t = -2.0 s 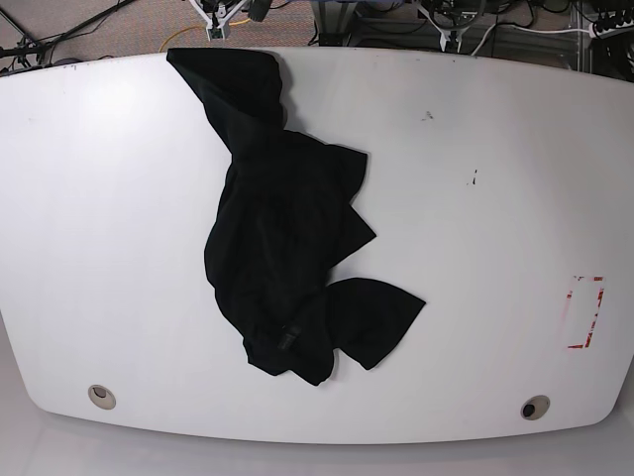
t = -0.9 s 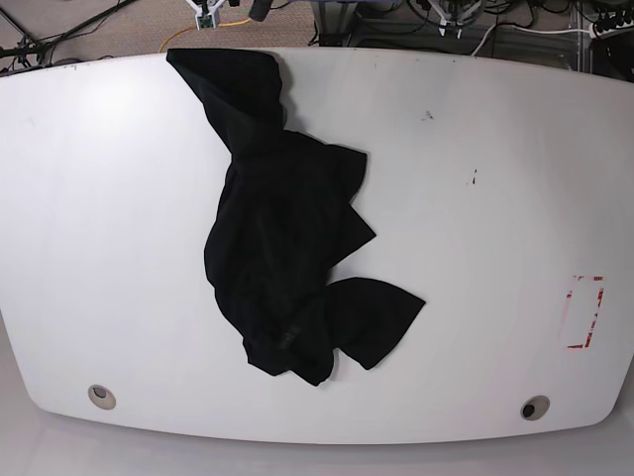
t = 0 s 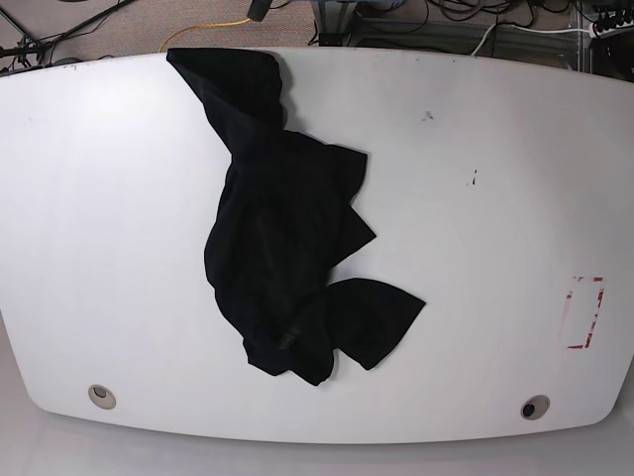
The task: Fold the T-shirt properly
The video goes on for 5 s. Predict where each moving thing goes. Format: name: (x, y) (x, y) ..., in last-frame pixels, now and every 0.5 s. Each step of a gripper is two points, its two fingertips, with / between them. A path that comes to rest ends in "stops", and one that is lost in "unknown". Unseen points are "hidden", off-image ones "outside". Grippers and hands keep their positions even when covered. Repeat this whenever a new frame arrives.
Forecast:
black T-shirt: (287, 228) (287, 228) (287, 228) (287, 228) (287, 228) (287, 228) (287, 227) (286, 226) (282, 231) (278, 236) (298, 259)
robot's left gripper: outside (495, 34)/(469, 27) (496, 122)/(451, 112) (491, 190)/(447, 176) (492, 177)/(449, 162) (506, 166)/(464, 153) (515, 165)/(472, 155) (502, 193)/(458, 182) (426, 245)/(386, 230) (381, 257)/(344, 240) (345, 247)/(343, 246)
robot's right gripper: outside (201, 26)/(185, 30) (196, 119)/(180, 122) (188, 220)/(171, 222) (214, 289)/(187, 291) (261, 319)/(236, 323) (260, 312)/(258, 313) (237, 353)/(235, 354) (237, 375)/(234, 377) (232, 387)/(229, 388) (224, 388)/(222, 390)

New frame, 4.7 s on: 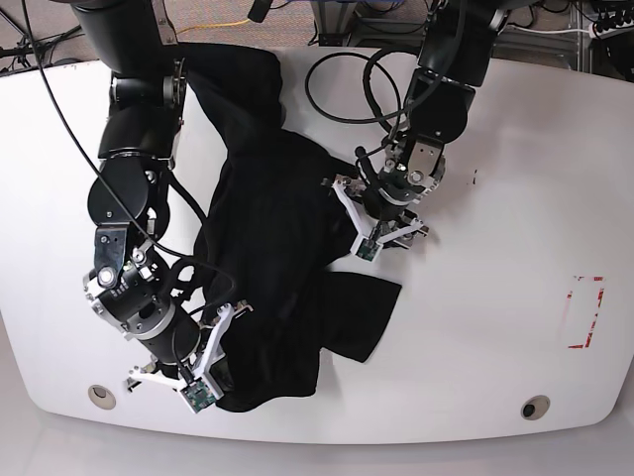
black T-shirt: (276, 238) (312, 274) (348, 309) (384, 345) (383, 393) (348, 375) (357, 271) (353, 229) (351, 223) stops
robot's left gripper: (373, 257)/(337, 241) (345, 246)/(344, 246) (448, 301)/(447, 301) (581, 416)/(575, 416) outside outside outside outside (627, 172)/(625, 172) stops
robot's right gripper: (229, 389)/(226, 390) (223, 388)/(220, 390) (194, 434)/(191, 435) outside outside (107, 466)/(104, 467) (131, 287)/(128, 287) (143, 190)/(141, 191) (163, 169)/(123, 180) (194, 263)/(156, 270) (232, 312)/(199, 316)

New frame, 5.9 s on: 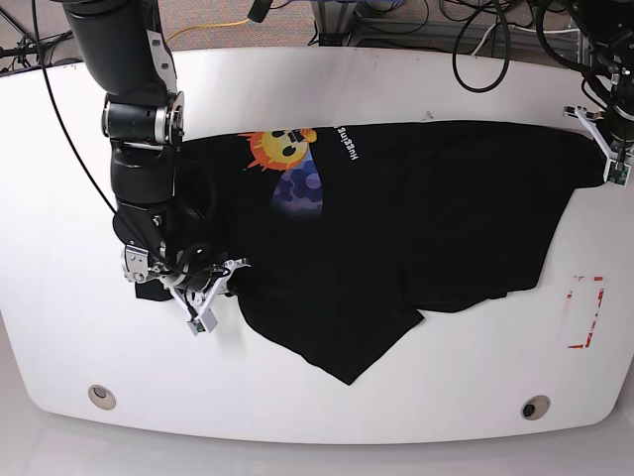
black T-shirt: (353, 220) (353, 220) (353, 220) (344, 223) (326, 227) (327, 219) (329, 214) (327, 208) (321, 202) (315, 197) (311, 193)
robot's left gripper: (615, 174)/(613, 174) (616, 174)/(613, 174) (616, 174)/(614, 174) (609, 180)/(607, 179) (611, 226)/(608, 225) (613, 245)/(611, 245) (612, 244)/(609, 244) (592, 233)/(589, 232) (583, 232)/(581, 231) (583, 230)/(581, 229) (583, 237)/(581, 235)
robot's right gripper: (243, 293)/(239, 294) (251, 306)/(219, 311) (250, 302)/(216, 303) (243, 291)/(241, 291) (208, 288)/(206, 289) (149, 256)/(146, 257) (162, 190)/(160, 191) (156, 130)/(154, 131) (188, 135)/(162, 144) (186, 145)/(173, 150) (181, 130)/(180, 130)

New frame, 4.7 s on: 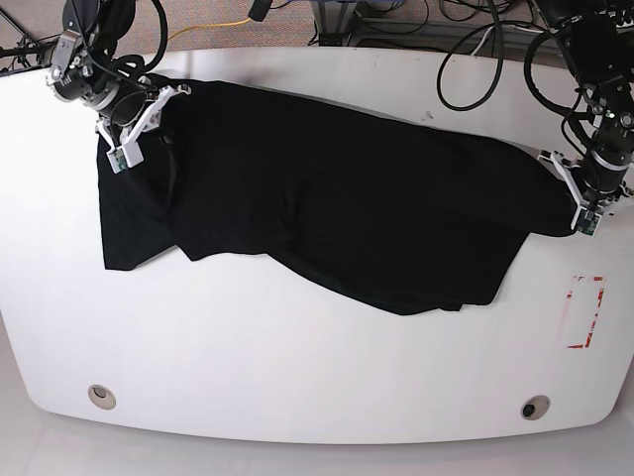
black T-shirt: (313, 194) (310, 191) (307, 188) (293, 218) (284, 300) (312, 392) (328, 386) (322, 327) (315, 268) (313, 233) (313, 232)
robot's left gripper: (583, 230)/(581, 229) (582, 233)/(580, 232) (556, 255)/(554, 254) (549, 340)/(546, 339) (597, 444)/(594, 445) outside outside outside (605, 234)/(602, 234) (595, 146)/(592, 145) (592, 220)/(589, 220)
robot's right gripper: (180, 145)/(179, 145) (178, 113)/(177, 113) (166, 135)/(165, 135) (124, 257)/(123, 257) (112, 376)/(111, 376) outside outside (94, 304)/(93, 305) (114, 211)/(112, 211) (126, 149)/(125, 149) (120, 176)/(119, 176)

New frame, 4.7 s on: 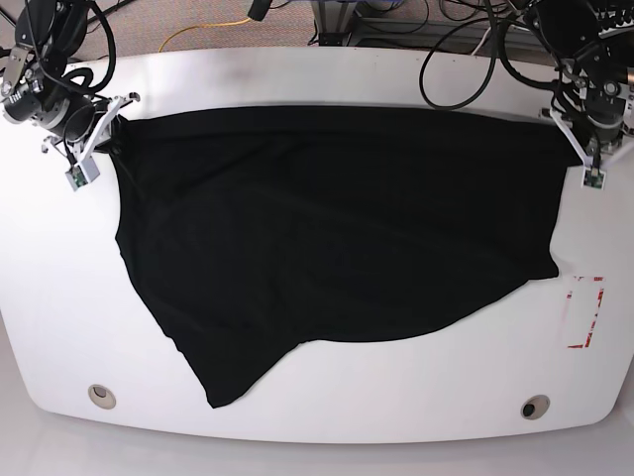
black T-shirt: (314, 227) (313, 236) (311, 231) (308, 231) (307, 231) (307, 232) (307, 222) (309, 202) (323, 184) (332, 174) (333, 172)
robot's left gripper: (598, 169)/(595, 169) (582, 220)/(580, 219) (559, 224)/(538, 216) (598, 235)/(561, 222) (570, 203)/(532, 189) (558, 188)/(524, 176) (542, 177)/(535, 174) (548, 140)/(541, 137) (565, 113)/(558, 110) (592, 122)/(566, 110) (595, 180)/(568, 168)
robot's right gripper: (125, 158)/(125, 158) (120, 181)/(120, 181) (132, 176)/(111, 180) (108, 158)/(75, 161) (119, 153)/(85, 157) (120, 155)/(90, 154) (109, 142)/(107, 142) (104, 109)/(102, 109) (106, 94)/(104, 94) (107, 113)/(74, 116) (95, 146)/(60, 148)

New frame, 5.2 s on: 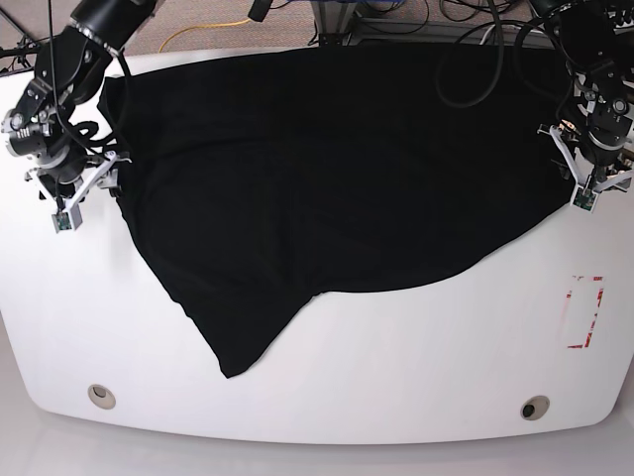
robot's left gripper: (598, 194)/(570, 182) (603, 213)/(575, 203) (605, 226)/(576, 216) (611, 239)/(574, 237) (573, 241)/(538, 242) (536, 241)/(522, 238) (526, 233)/(524, 233) (589, 215)/(556, 213) (553, 214)/(542, 214) (550, 235)/(547, 234) (503, 215)/(496, 210)
robot's right gripper: (110, 193)/(76, 195) (158, 288)/(127, 291) (185, 289)/(158, 288) (208, 292)/(185, 294) (199, 290)/(194, 291) stops

